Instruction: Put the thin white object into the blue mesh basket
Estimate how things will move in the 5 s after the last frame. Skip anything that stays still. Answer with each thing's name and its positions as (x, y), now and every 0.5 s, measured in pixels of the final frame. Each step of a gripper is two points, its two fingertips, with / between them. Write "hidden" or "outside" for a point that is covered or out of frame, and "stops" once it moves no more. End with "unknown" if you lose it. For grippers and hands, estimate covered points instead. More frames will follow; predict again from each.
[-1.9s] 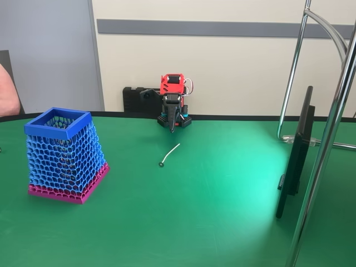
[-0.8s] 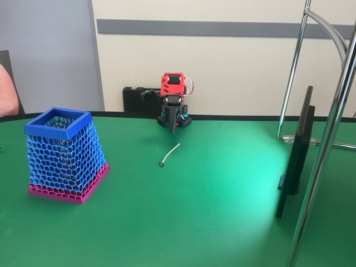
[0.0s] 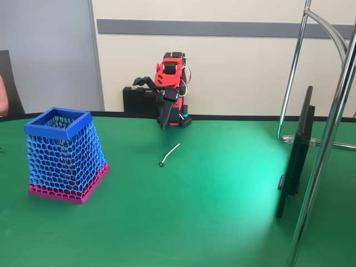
gripper: (163, 129)/(163, 129) (156, 130)/(156, 130) (153, 138)/(153, 138) (154, 143)/(157, 144) (159, 153)/(162, 153) (159, 157)/(163, 158) (159, 160)/(162, 161) (159, 163)/(162, 163) stops

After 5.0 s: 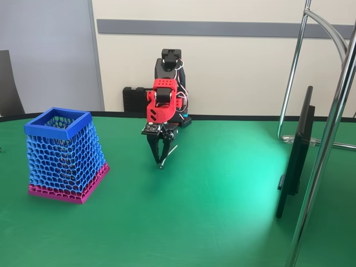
thin white stick with dark round head: (168, 156) (168, 156) (168, 156) (170, 158) (173, 160) (162, 157) (125, 136) (88, 100) (62, 80) (56, 91) (63, 116)
gripper: (160, 164)/(160, 164) (160, 163)/(166, 164) (160, 167)/(167, 168) (159, 168)/(161, 169) (160, 169)/(161, 169) (153, 162)/(153, 162) (105, 118)/(106, 118) (74, 70)/(75, 71) (51, 47)/(51, 47) (51, 71)/(51, 71) (51, 98)/(52, 99)

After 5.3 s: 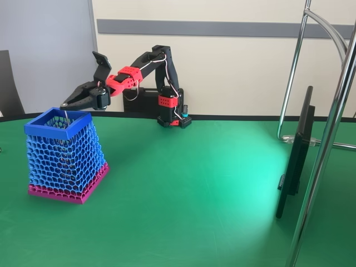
thin white stick with dark round head: (68, 132) (72, 128) (68, 125) (66, 126) (71, 126) (76, 123) hidden hidden hidden hidden hidden
gripper: (62, 112)/(64, 113) (74, 108)/(77, 109) (76, 103)/(77, 103) (66, 101)/(70, 102) (77, 107)/(81, 109) (81, 107)/(85, 109) (85, 107)/(89, 109) (106, 105)/(109, 106) (134, 102)/(137, 102) (151, 105)/(154, 102) (168, 106)/(168, 105)

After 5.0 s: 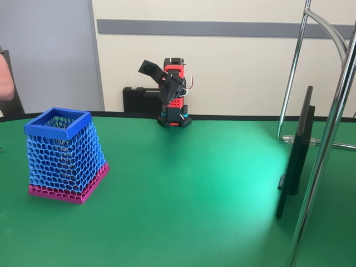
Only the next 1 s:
gripper: (167, 105)/(168, 104) (172, 121)/(172, 121) (173, 129)/(173, 129)

